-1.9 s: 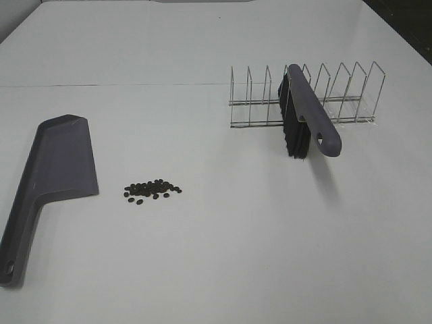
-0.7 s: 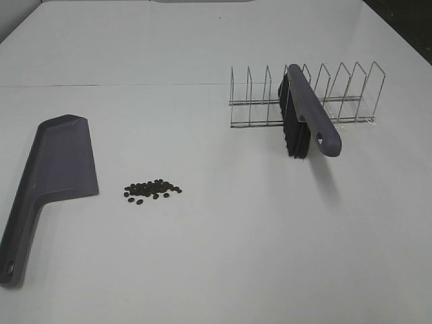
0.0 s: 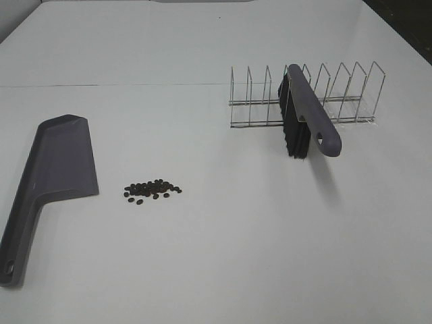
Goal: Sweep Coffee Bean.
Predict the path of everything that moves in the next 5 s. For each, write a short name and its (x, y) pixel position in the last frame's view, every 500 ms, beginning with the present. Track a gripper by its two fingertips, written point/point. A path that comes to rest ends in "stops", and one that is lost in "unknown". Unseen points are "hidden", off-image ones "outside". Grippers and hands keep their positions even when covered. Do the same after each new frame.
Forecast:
grey dustpan: (51, 181) (51, 181) (51, 181) (51, 181) (51, 181) (51, 181) (51, 181) (51, 181) (48, 181) (46, 183) (36, 198)
left gripper: outside outside outside outside outside outside outside outside (30, 237)/(2, 234) (16, 242)/(0, 237) (2, 258)/(0, 253)

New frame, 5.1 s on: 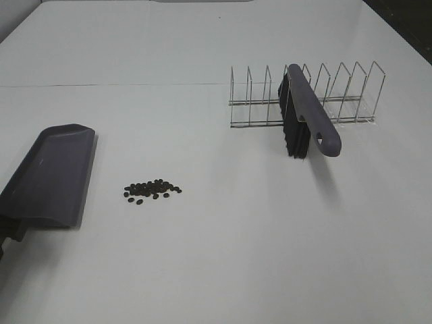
grey dustpan: (35, 200) (31, 185) (30, 181) (30, 185) (31, 188) (33, 191) (34, 194) stops
grey brush with black bristles: (306, 113) (306, 113) (306, 113) (306, 113) (306, 113) (306, 113) (306, 113) (309, 104) (316, 84) (335, 52) (358, 42)
left gripper: (0, 261)/(0, 255) (0, 249)/(0, 244) (0, 245)/(0, 240) (0, 246)/(0, 240) (0, 246)/(0, 240) (0, 245)/(0, 240) (0, 245)/(0, 240) (0, 246)/(0, 240) (0, 247)/(0, 241) (0, 249)/(0, 243) (0, 252)/(0, 245)
right gripper: outside outside outside (396, 41)/(431, 54) (333, 23)/(378, 36) (293, 58)/(337, 64) (287, 96)/(323, 100) (294, 99)/(322, 98) (306, 82)/(327, 76) (325, 50)/(348, 42) (346, 42)/(370, 33)

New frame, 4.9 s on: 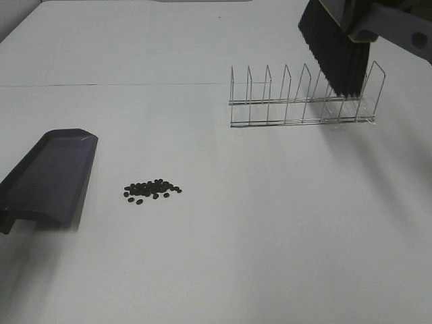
grey dustpan: (34, 197) (37, 196) (40, 195) (49, 203) (72, 203) (76, 203) (78, 204) stops
grey brush with black bristles: (359, 34) (351, 97) (334, 158) (283, 167) (254, 173) (214, 176) (172, 178) (140, 176) (143, 149) (206, 146) (183, 164)
pile of coffee beans: (151, 190) (151, 190) (151, 190) (151, 190) (151, 190) (138, 191) (122, 191) (102, 192) (91, 192) stops
left gripper: (0, 252)/(0, 245) (0, 252)/(0, 244) (0, 252)/(0, 243) (0, 265)/(0, 254) (16, 259)/(0, 248) (21, 260)/(3, 249) (25, 262)/(6, 251) (27, 263)/(8, 252) (27, 263)/(8, 252) (26, 265)/(7, 255) (24, 267)/(6, 257)
right gripper: (347, 34)/(371, 24) (338, 96)/(362, 87) (318, 156)/(342, 148) (267, 166)/(287, 159) (238, 174)/(259, 165) (201, 175)/(223, 169) (162, 176)/(187, 173) (133, 173)/(159, 173) (138, 149)/(165, 147) (199, 145)/(222, 136) (173, 163)/(196, 154)

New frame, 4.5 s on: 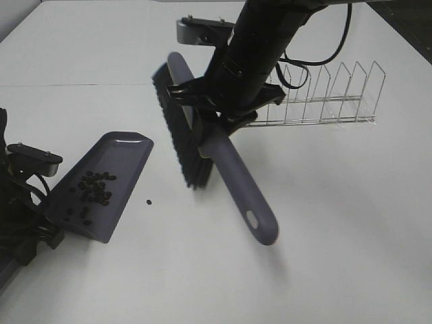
grey dustpan: (79, 205) (78, 206) (77, 207) (77, 208) (78, 208) (79, 205) (77, 196) (74, 179) (71, 163) stops
grey brush with black bristles: (207, 144) (184, 162) (162, 180) (143, 163) (139, 113) (174, 47) (239, 20) (314, 84) (376, 139) (362, 139) (348, 138)
pile of coffee beans: (92, 192) (91, 194) (90, 195) (90, 195) (91, 195) (91, 191) (87, 182) (85, 164) (83, 149) stops
left gripper: (26, 265)/(7, 254) (24, 267)/(6, 256) (23, 269)/(5, 258) (22, 270)/(4, 260) (25, 270)/(6, 260) (32, 268)/(12, 258) (36, 260)/(16, 252) (36, 242)/(13, 235) (35, 225)/(11, 219) stops
right gripper: (201, 144)/(224, 135) (175, 162)/(198, 153) (148, 180)/(172, 172) (130, 165)/(153, 156) (129, 118)/(152, 107) (144, 72)/(168, 57) outside outside (368, 139)/(395, 126) (351, 138)/(378, 127) (335, 137)/(361, 127)

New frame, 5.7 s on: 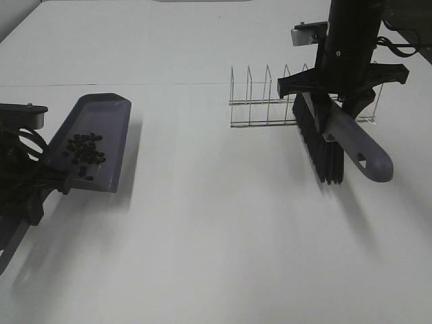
grey dustpan: (71, 166) (71, 167) (70, 170) (70, 170) (70, 171) (70, 172) (70, 172) (70, 173) (70, 174) (70, 177) (71, 179)
grey brush with black bristles: (334, 134) (319, 128) (311, 110) (308, 113) (306, 112) (306, 98) (304, 89) (304, 104) (301, 112) (295, 117) (290, 121)
pile of coffee beans: (84, 151) (84, 152) (83, 156) (83, 157) (84, 157) (84, 158) (84, 159) (84, 160) (85, 163) (85, 166) (85, 169)
left gripper: (35, 225)/(11, 219) (34, 225)/(11, 219) (32, 228)/(9, 221) (32, 228)/(9, 221) (32, 228)/(9, 221) (32, 228)/(9, 221) (32, 228)/(9, 221) (32, 228)/(9, 221) (31, 229)/(8, 222) (30, 231)/(8, 224) (30, 233)/(8, 225)
right gripper: (321, 133)/(346, 124) (307, 128)/(330, 119) (300, 107)/(321, 99) (298, 110)/(319, 102) (297, 110)/(317, 102) (297, 96)/(318, 88) (294, 86)/(317, 78) (293, 100)/(315, 94) (289, 93)/(317, 88) (282, 78)/(320, 72) (277, 59)/(325, 52)

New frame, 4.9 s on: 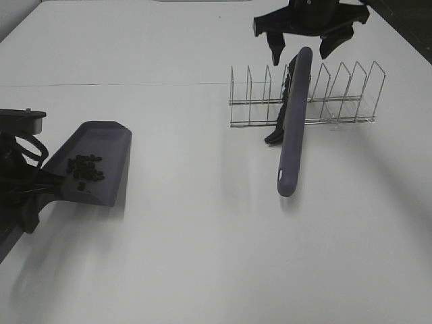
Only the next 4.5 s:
grey dustpan: (70, 179) (80, 176) (93, 170) (98, 170) (97, 174) stops
pile of coffee beans: (85, 169) (94, 164) (104, 157) (107, 156) (108, 159) stops
left gripper: (30, 233)/(7, 225) (43, 226)/(21, 218) (61, 218)/(38, 211) (54, 200)/(35, 193) (24, 161)/(16, 155) (0, 131)/(0, 125) outside outside outside outside
right gripper: (276, 65)/(323, 59) outside outside outside outside outside (349, 48)/(409, 44) (395, 168)/(431, 172) (430, 260)/(431, 270) outside

